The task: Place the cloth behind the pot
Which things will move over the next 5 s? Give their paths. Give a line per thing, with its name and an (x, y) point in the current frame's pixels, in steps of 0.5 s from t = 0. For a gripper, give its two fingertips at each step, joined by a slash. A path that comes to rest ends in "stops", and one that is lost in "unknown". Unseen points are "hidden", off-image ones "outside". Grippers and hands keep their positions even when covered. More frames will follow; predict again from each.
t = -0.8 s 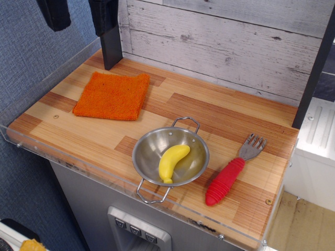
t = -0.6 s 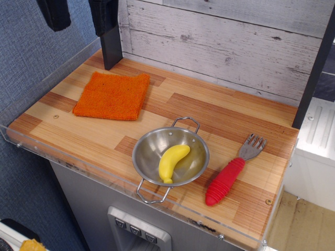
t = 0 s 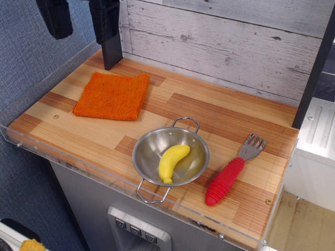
orange cloth: (113, 97) (113, 97) (113, 97) (113, 97) (113, 97) (113, 97) (113, 97) (114, 96) (146, 101) (177, 108) (184, 111)
black robot gripper: (63, 37)/(103, 42) (63, 44)/(102, 50) (65, 52)/(102, 59) (63, 63)/(100, 70) (73, 76)/(106, 83) (86, 89)/(115, 96) (101, 100)/(125, 111) (108, 104)/(132, 116) (140, 110)/(166, 122) (171, 117)/(198, 132) (178, 119)/(204, 135)

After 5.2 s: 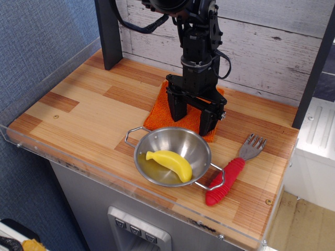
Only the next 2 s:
orange cloth: (185, 111) (195, 110) (194, 112) (193, 115) (192, 118)
black robot gripper: (178, 120)/(205, 135) (186, 114)/(212, 129) (178, 96)/(207, 109) (170, 78)/(201, 89) (162, 60)/(195, 70)

